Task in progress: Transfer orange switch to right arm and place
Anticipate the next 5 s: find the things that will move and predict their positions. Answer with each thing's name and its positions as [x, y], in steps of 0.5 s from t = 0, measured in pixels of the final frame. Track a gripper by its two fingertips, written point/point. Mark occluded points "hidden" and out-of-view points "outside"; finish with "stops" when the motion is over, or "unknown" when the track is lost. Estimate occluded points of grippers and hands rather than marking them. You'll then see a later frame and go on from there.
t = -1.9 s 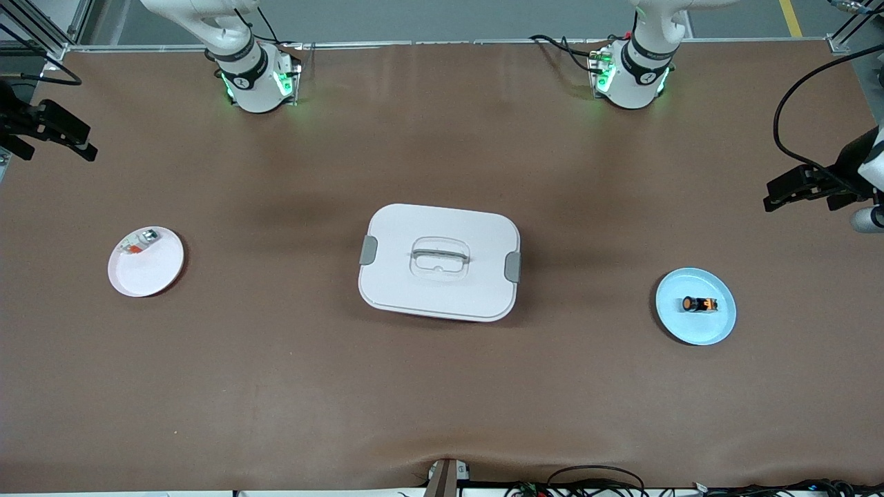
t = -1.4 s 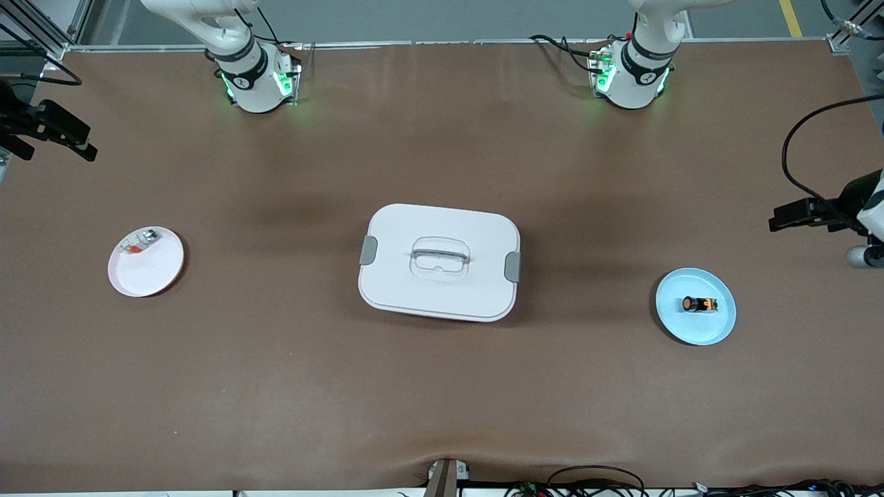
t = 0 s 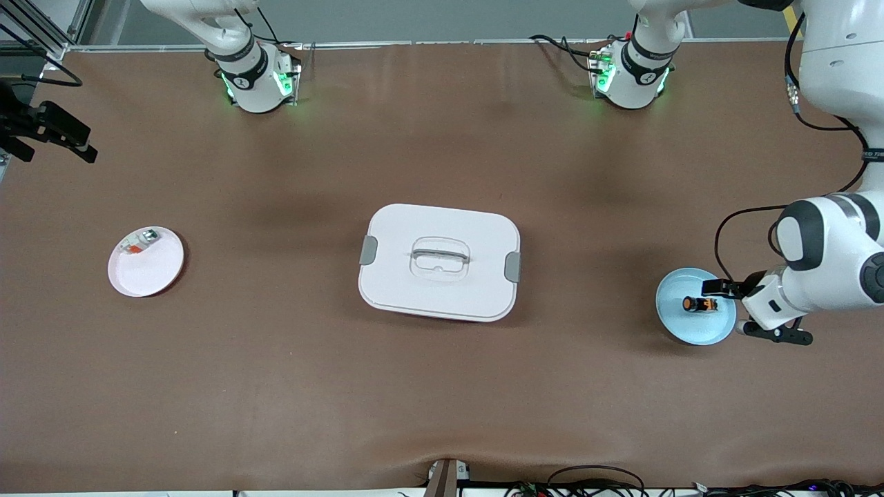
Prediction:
orange and black switch: [700, 304] [700, 304] [700, 304] [700, 304] [700, 304] [701, 304] [705, 306] [720, 290] [718, 261] [649, 229] [558, 207]
robot's left gripper: [704, 293]/[743, 299] [695, 299]/[731, 305] [686, 302]/[721, 307] [684, 302]/[718, 305] [682, 302]/[714, 304] [684, 303]/[708, 304] [688, 309]/[713, 309] [707, 292]/[735, 292] [705, 262]/[735, 259] [629, 232]/[659, 223] [547, 212]/[577, 200]

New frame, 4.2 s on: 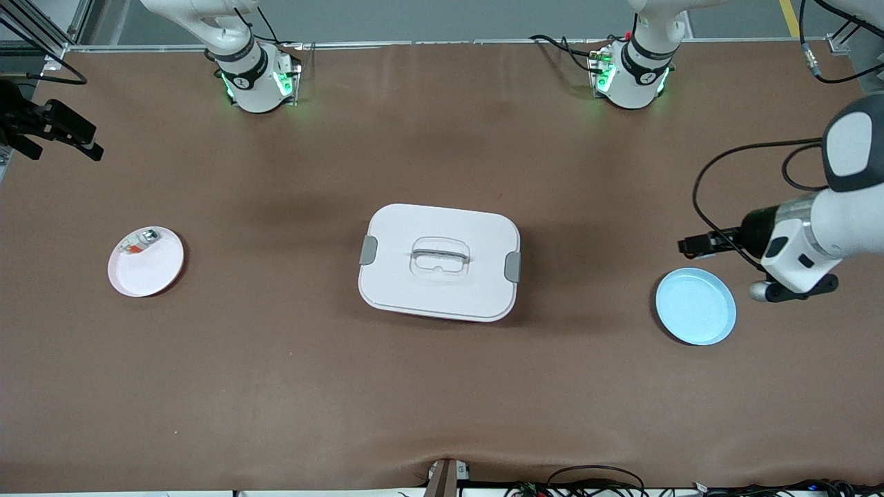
orange and black switch: [698, 246] [609, 215] [516, 201] [449, 199] [406, 208] [377, 205] [356, 194] [347, 189] stops
robot's left gripper: [679, 247]/[710, 242] [591, 218]/[621, 208] [501, 207]/[530, 192] [433, 209]/[453, 184] [390, 224]/[403, 197] [353, 220]/[363, 192] [333, 210]/[341, 182] stops
robot's right gripper: [42, 155]/[99, 156] [39, 159]/[96, 160] [28, 155]/[86, 156] [50, 151]/[105, 149] [115, 159]/[158, 150] [186, 164]/[222, 145] [233, 175]/[263, 155] [273, 182]/[302, 162] [308, 184]/[336, 164] [321, 196]/[346, 177] [327, 196]/[353, 178]

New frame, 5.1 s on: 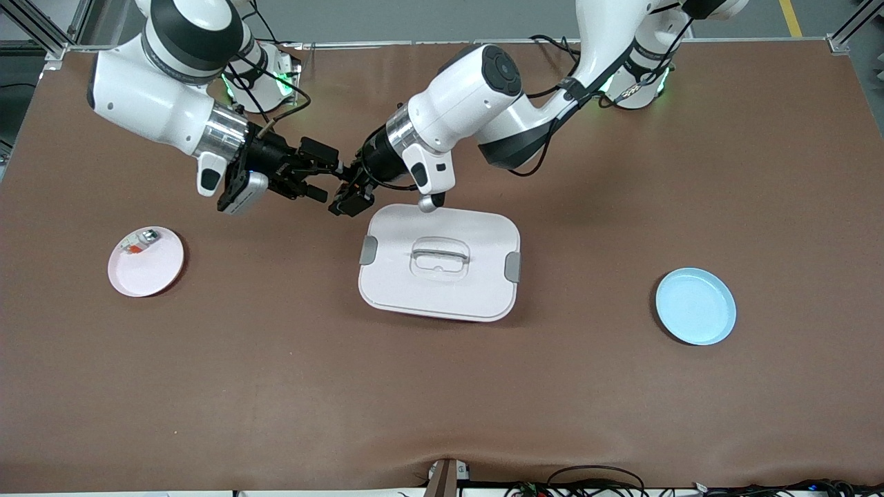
orange and black switch: [347, 189] [347, 189] [347, 189] [345, 190] [328, 199] [290, 218] [250, 230] [204, 231] [173, 234] [159, 238] [142, 236]
robot's left gripper: [332, 210]/[341, 182] [332, 210]/[341, 182] [333, 212]/[341, 184] [333, 212]/[341, 184] [331, 214]/[342, 179] [338, 221]/[351, 186] [382, 227]/[392, 188] [394, 215]/[409, 178] [443, 214]/[471, 184] [527, 205]/[569, 188] [612, 204]/[663, 200]
robot's right gripper: [328, 197]/[354, 178] [333, 200]/[358, 181] [346, 200]/[361, 189] [349, 199]/[360, 189] [338, 206]/[350, 197] [302, 220]/[315, 211] [249, 229]/[264, 217] [196, 237]/[210, 222] [160, 241]/[171, 225] [148, 249]/[157, 232] [131, 247]/[137, 230]

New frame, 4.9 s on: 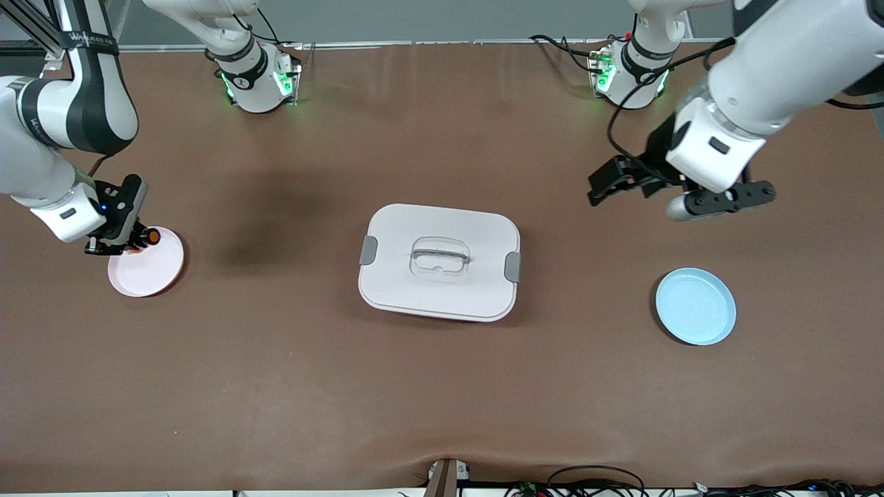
orange and black switch: [145, 236] [133, 237] [128, 247] [135, 254] [141, 262] [147, 268] stops
robot's left gripper: [591, 201]/[640, 193] [662, 208]/[719, 216] [705, 210]/[765, 222] [734, 215]/[793, 224] [737, 218]/[796, 225] [735, 216]/[793, 224] [726, 213]/[786, 220] [723, 203]/[782, 209] [730, 205]/[789, 210] [745, 206]/[805, 208] [760, 206]/[822, 207]
robot's right gripper: [134, 247]/[141, 230] [119, 248]/[126, 232] [115, 257]/[122, 242] [132, 269]/[138, 255] [136, 274]/[142, 260] [136, 277]/[142, 263] [138, 277]/[144, 262] [127, 287]/[141, 255] [118, 287]/[134, 254] [112, 281]/[135, 248] [114, 270]/[143, 239]

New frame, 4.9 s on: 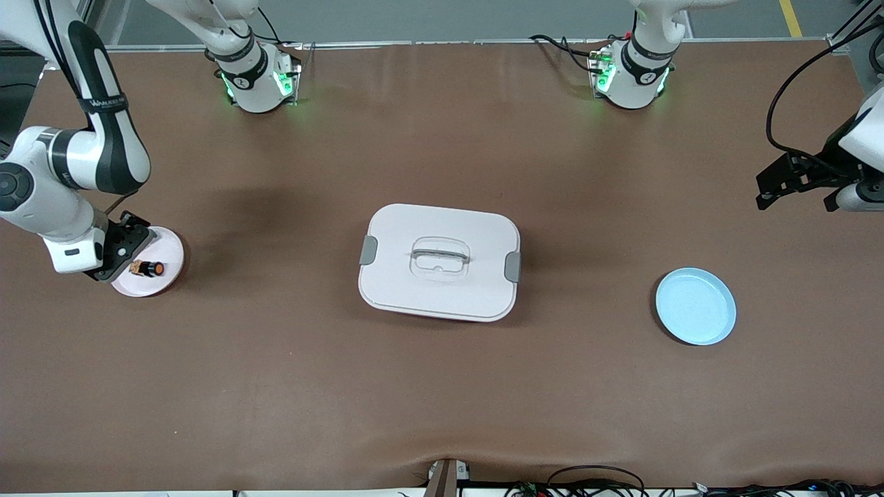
robot's right gripper: [114, 272]/[142, 240] [116, 256]/[154, 229] [112, 238]/[157, 218] [113, 230]/[162, 220] [97, 224]/[151, 221] [84, 222]/[138, 223] [84, 205]/[138, 207] [75, 193]/[130, 197] [47, 168]/[104, 174] stops

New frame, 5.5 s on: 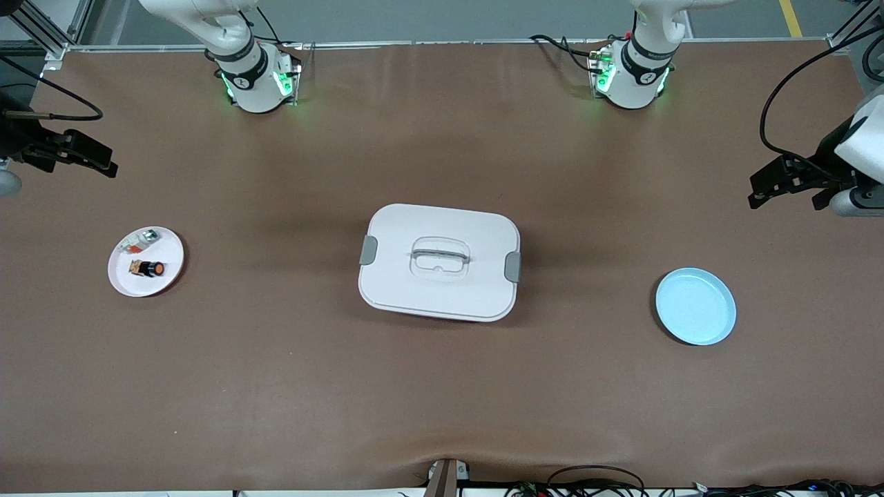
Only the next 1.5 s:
robot's right gripper: [56, 167]/[113, 171] [50, 165]/[107, 170] [49, 155]/[105, 161] [44, 146]/[98, 152]

